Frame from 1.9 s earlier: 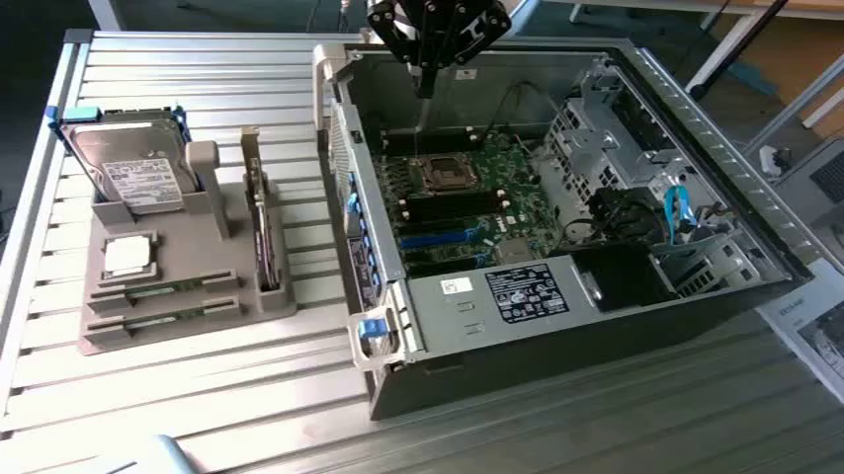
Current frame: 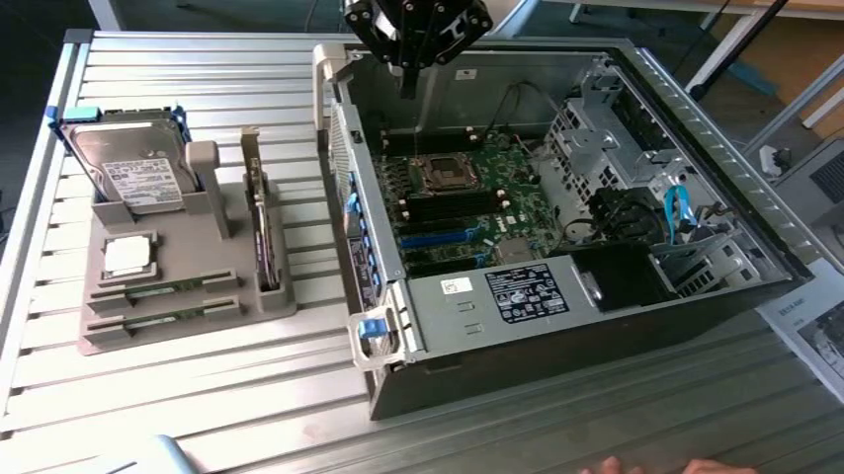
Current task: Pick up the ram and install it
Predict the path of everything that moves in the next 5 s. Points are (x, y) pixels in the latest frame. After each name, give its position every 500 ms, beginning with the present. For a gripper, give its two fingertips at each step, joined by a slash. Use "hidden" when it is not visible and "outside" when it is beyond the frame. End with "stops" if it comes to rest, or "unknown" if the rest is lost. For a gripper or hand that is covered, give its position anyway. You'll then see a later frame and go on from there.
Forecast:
black two-finger gripper: (405, 97)/(411, 97) (392, 97)/(399, 97) (373, 98)/(381, 98) (351, 99)/(359, 99) (323, 100)/(331, 100) (301, 101)/(310, 101) (282, 102)/(290, 102) (256, 102)/(265, 102) (228, 103)/(237, 103) (200, 104)/(209, 104) (171, 106)/(180, 106)

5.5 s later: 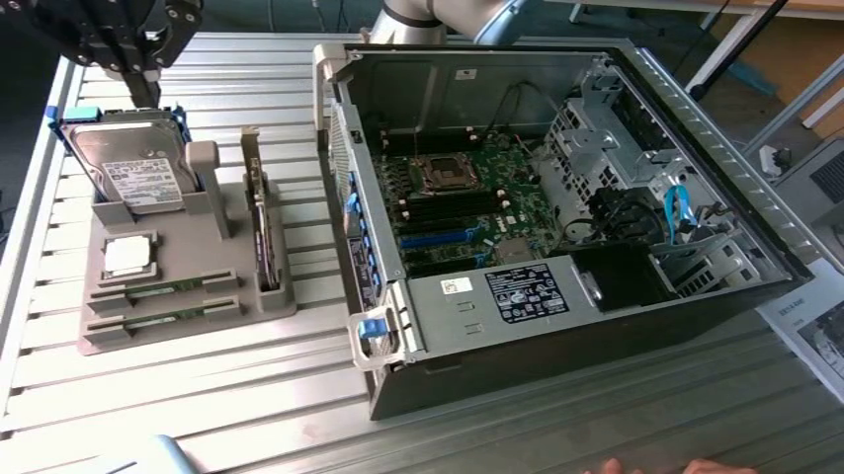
black two-finger gripper: (142, 107)/(152, 107) (132, 107)/(142, 107) (125, 108)/(136, 108) (125, 108)/(136, 108) (125, 108)/(136, 108) (125, 109)/(136, 109) (121, 113)/(132, 113) (115, 119)/(125, 119) (113, 122)/(124, 122) (113, 122)/(124, 122) (112, 132)/(122, 132)

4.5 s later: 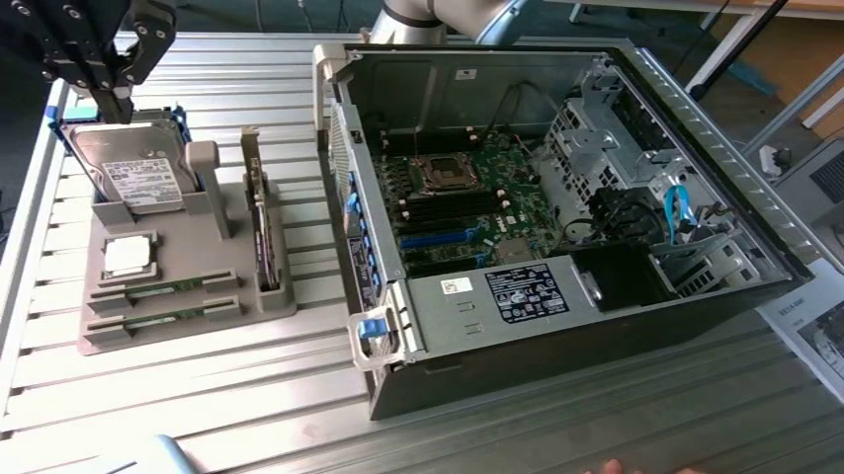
black two-finger gripper: (113, 122)/(124, 122) (112, 132)/(122, 132) (110, 142)/(121, 142) (109, 153)/(120, 153) (109, 154)/(120, 154) (110, 159)/(121, 159) (112, 166)/(123, 166) (113, 170)/(124, 170) (114, 174)/(125, 174) stops

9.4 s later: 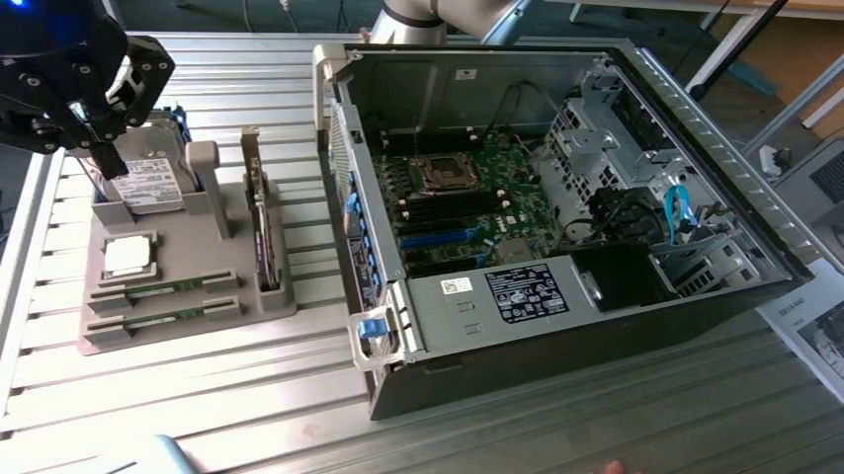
black two-finger gripper: (112, 178)/(123, 174) (111, 178)/(121, 174) (110, 178)/(120, 174) (109, 179)/(119, 174) (108, 179)/(117, 174) (105, 180)/(115, 175) (104, 180)/(112, 175) (102, 181)/(109, 176) stops

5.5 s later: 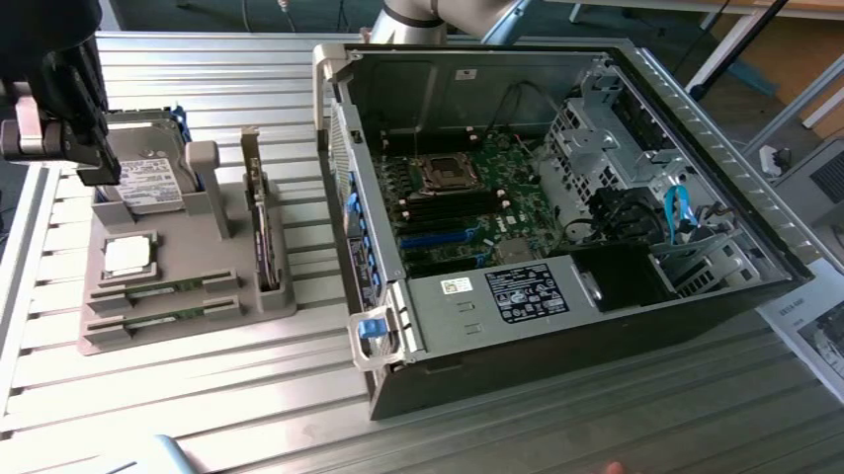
black two-finger gripper: (102, 183)/(104, 176) (102, 185)/(104, 179) (102, 189)/(104, 182) (103, 192)/(105, 185) (105, 195)/(107, 188) (109, 200)/(110, 193) (112, 205)/(113, 198) (114, 209)/(116, 203) (117, 213)/(118, 207) (119, 217)/(120, 210) (121, 220)/(122, 214)

